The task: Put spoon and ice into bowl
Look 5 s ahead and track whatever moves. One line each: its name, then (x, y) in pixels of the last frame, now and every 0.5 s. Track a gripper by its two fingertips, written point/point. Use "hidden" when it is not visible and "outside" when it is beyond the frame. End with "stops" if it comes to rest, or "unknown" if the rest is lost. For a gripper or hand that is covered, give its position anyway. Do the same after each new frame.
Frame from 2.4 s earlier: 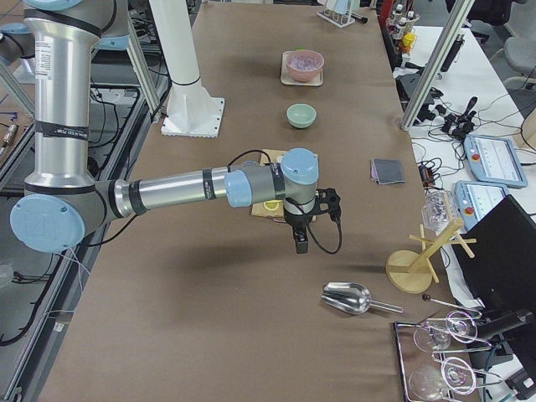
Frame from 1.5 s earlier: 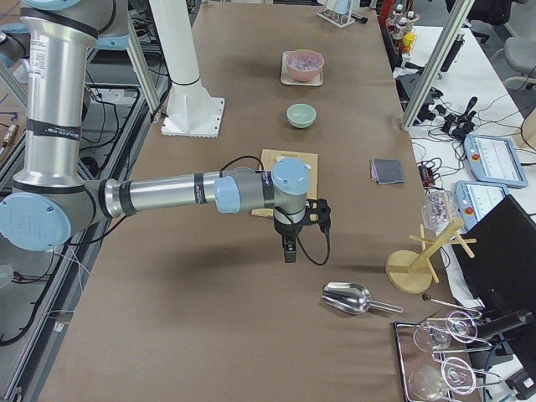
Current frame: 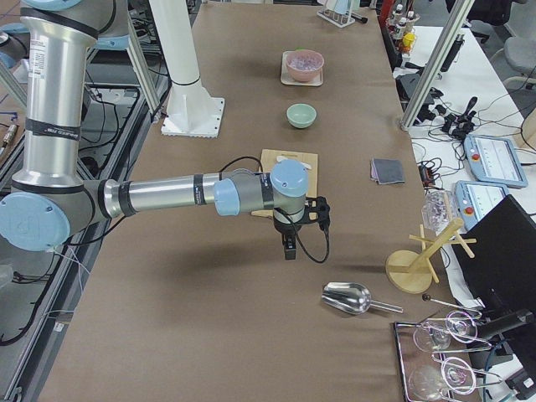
robot's left gripper: outside outside outside outside/(308, 4) (315, 8)/(313, 13) (317, 19)/(314, 25) (313, 37)/(309, 43) (311, 45)/(307, 52) (311, 47)/(307, 54) stops
robot's right gripper: (286, 226)/(289, 253) (286, 224)/(290, 251) (287, 221)/(292, 247) (300, 198)/(303, 223) (307, 178)/(308, 200) (306, 164)/(307, 184) (301, 156)/(302, 175) (293, 157)/(292, 173) (295, 159)/(293, 173) (296, 160)/(295, 168) (296, 158)/(296, 161)

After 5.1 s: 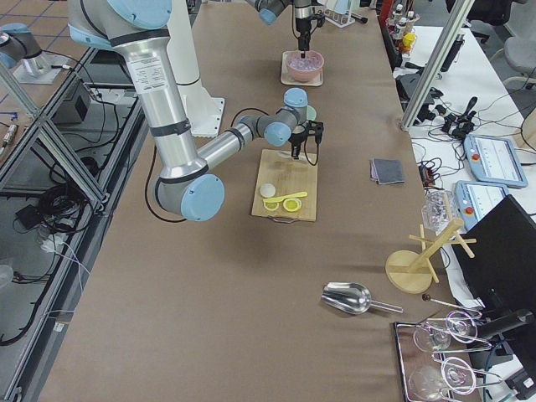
white ceramic spoon: (292, 157) (293, 153) (294, 149) (295, 146) (295, 146) (297, 138) (304, 127) (312, 116) (311, 115) stops
robot's left gripper: (307, 51)/(303, 58) (305, 55)/(299, 62) (301, 55)/(298, 62) (296, 56)/(295, 63) (290, 60)/(292, 66) stops
robot's right gripper: (297, 155)/(296, 158) (299, 147)/(299, 150) (300, 147)/(300, 149) (301, 147)/(300, 150) (300, 145)/(300, 148) (302, 136)/(301, 139) (308, 120)/(307, 123) (314, 114)/(313, 117) (314, 113)/(312, 116) (314, 112)/(312, 115) (317, 107)/(310, 117)

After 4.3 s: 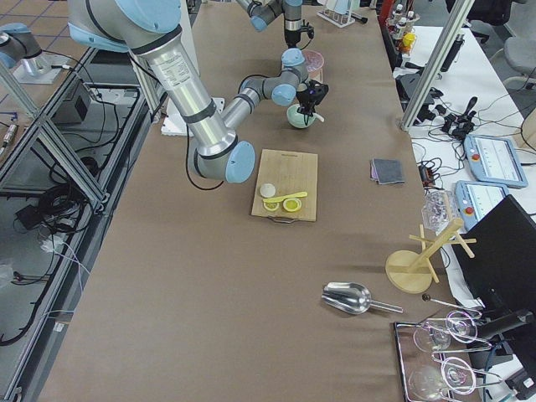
robot's left gripper: (291, 62)/(293, 68) (291, 62)/(293, 69) (291, 63)/(293, 70) (292, 66)/(293, 70) (292, 65)/(293, 69) (295, 63)/(296, 66) (305, 70)/(306, 73) (306, 88)/(306, 93) (302, 99)/(302, 105) (306, 85)/(306, 94) (311, 50)/(308, 58)
robot's right gripper: (313, 113)/(311, 115) (316, 110)/(311, 116) (320, 104)/(309, 118) (320, 104)/(309, 118) (318, 102)/(307, 117) (319, 109)/(309, 125) (322, 123)/(312, 140) (325, 143)/(318, 162) (327, 157)/(321, 177) (323, 170)/(319, 191) (323, 182)/(320, 205)

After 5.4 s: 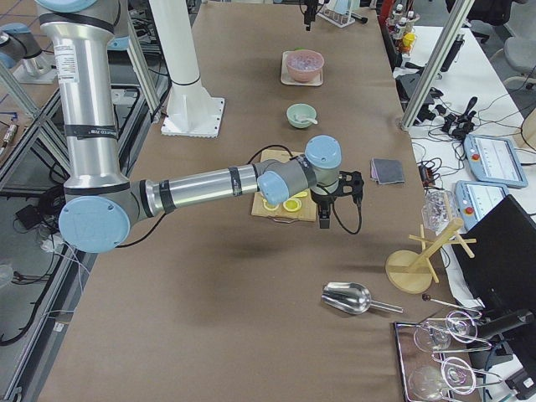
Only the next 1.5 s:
robot's left gripper: (312, 22)/(308, 31) outside/(300, 8) stops
robot's right gripper: (324, 200)/(324, 225) (323, 233)/(327, 260) (322, 244)/(326, 273) (321, 245)/(325, 273)

